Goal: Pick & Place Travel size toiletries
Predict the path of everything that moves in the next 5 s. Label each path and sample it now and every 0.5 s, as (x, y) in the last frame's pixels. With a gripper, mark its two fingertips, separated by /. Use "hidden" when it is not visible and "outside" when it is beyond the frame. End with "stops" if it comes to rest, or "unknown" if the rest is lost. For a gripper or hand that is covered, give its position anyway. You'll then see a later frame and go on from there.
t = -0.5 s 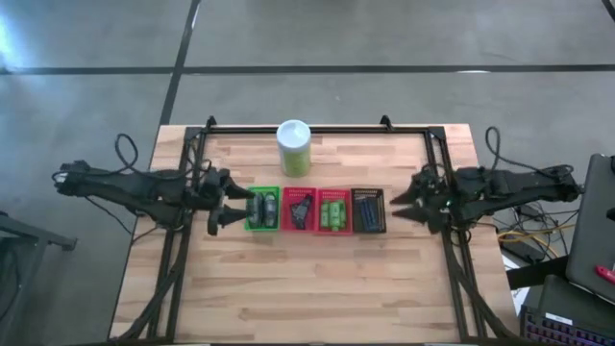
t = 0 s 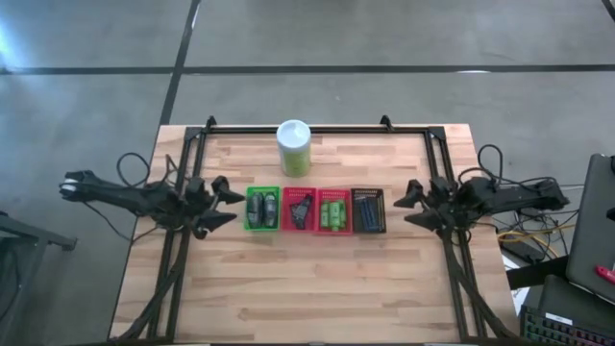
robot's left gripper: (246, 198)/(238, 214) (244, 200)/(238, 216) (245, 201)/(239, 217) (242, 211)/(234, 229) (244, 204)/(239, 224) (244, 198)/(243, 218) stops
robot's right gripper: (402, 219)/(392, 206) (397, 226)/(388, 215) (393, 229)/(385, 218) (393, 229)/(385, 218) (392, 229)/(385, 218) (392, 229)/(385, 218) (392, 229)/(385, 218) (391, 228)/(385, 218) (396, 223)/(388, 211) (395, 221)/(387, 205) (392, 208)/(387, 197)

